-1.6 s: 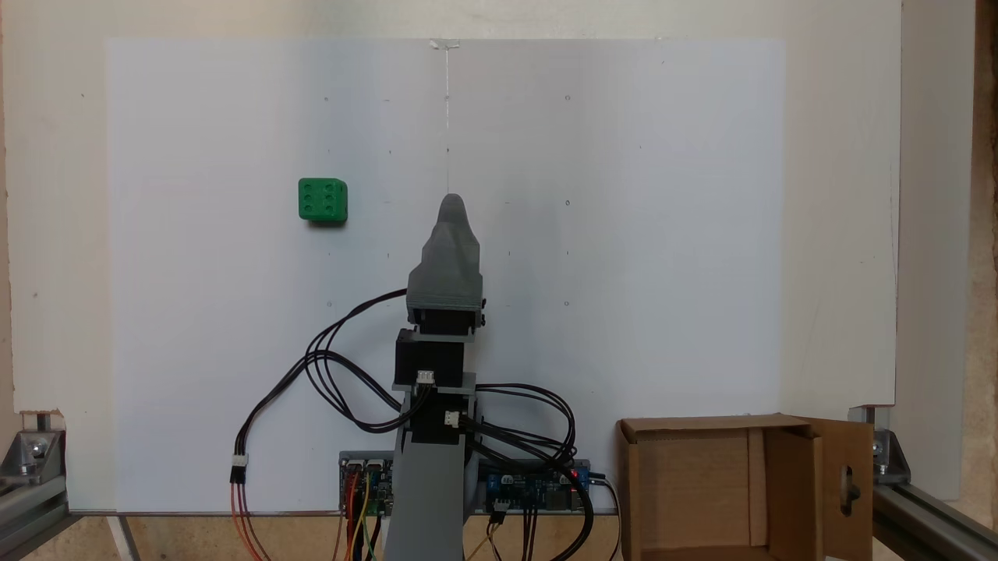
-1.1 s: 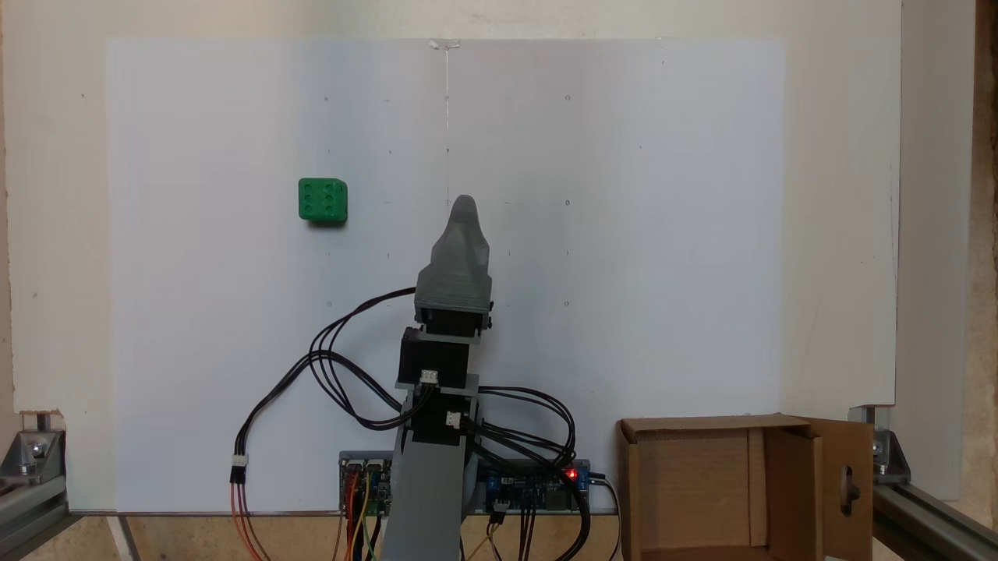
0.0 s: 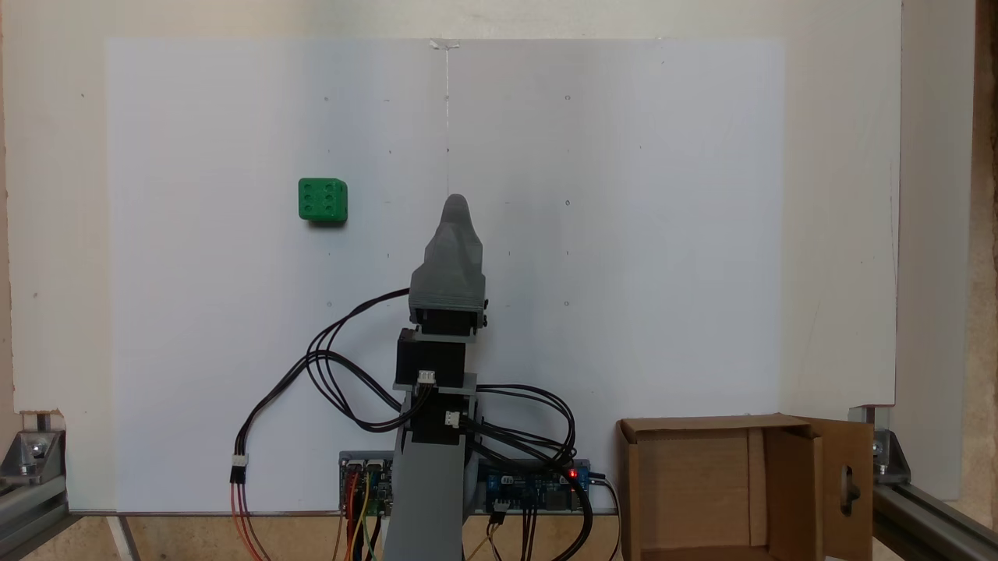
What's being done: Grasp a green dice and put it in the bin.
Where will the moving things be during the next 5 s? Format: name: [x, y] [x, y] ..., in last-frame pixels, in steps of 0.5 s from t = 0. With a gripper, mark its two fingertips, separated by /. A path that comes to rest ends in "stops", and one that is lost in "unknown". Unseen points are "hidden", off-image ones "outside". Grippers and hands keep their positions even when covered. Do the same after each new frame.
gripper: [447, 239]/[450, 220] [456, 204]/[458, 205] [476, 128]/[472, 161] [445, 179]/[439, 239] [380, 208]/[380, 279] [339, 165]/[336, 237] [332, 146]/[323, 216] [322, 143]/[312, 213] [313, 150]/[306, 217] [318, 150]/[311, 214] [324, 153]/[317, 215]

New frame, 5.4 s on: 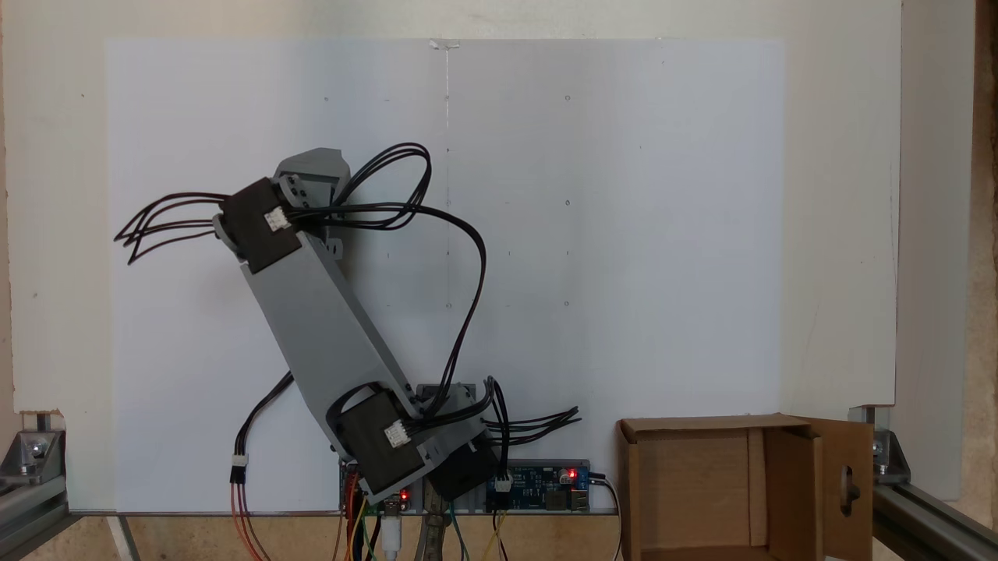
gripper: [329, 158]/[322, 220] [326, 154]/[319, 215] [318, 150]/[313, 212] [320, 154]/[315, 214] [324, 156]/[320, 214] [329, 161]/[324, 215] [332, 169]/[327, 214] [334, 187]/[331, 216] [336, 189]/[332, 219] [474, 189]/[455, 216] [637, 315]/[608, 332]

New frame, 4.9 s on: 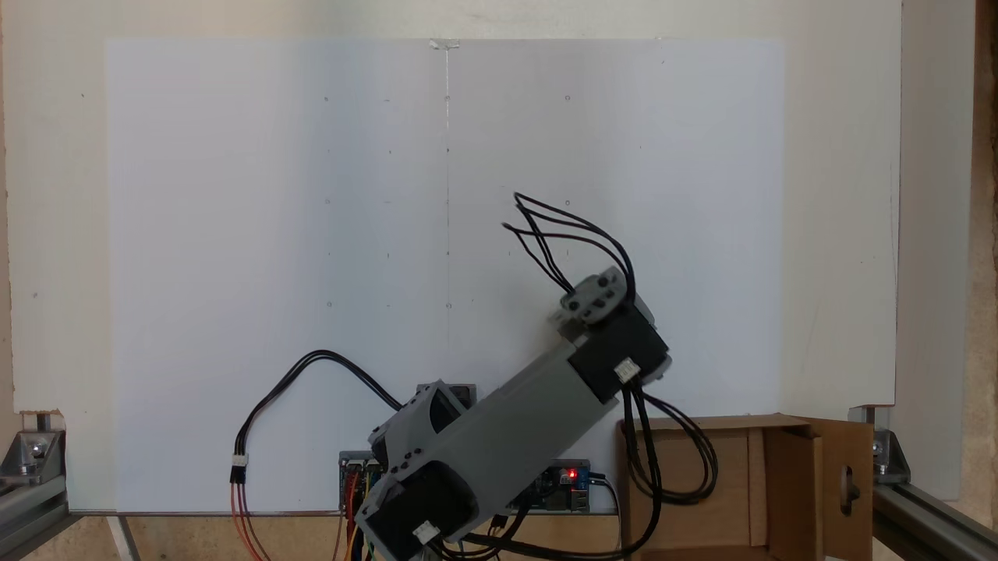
green dice: hidden [703, 422] [716, 465] [716, 479] [739, 456] [745, 450] stops
gripper: [613, 282]/[586, 300] [735, 401]/[700, 410] [767, 477]/[731, 481] [755, 482]/[722, 486] [799, 490]/[732, 495] [865, 320]/[784, 346] [489, 93]/[474, 157] [417, 130]/[418, 173] [463, 156]/[458, 180] [460, 208]/[458, 207] [454, 250]/[454, 224]

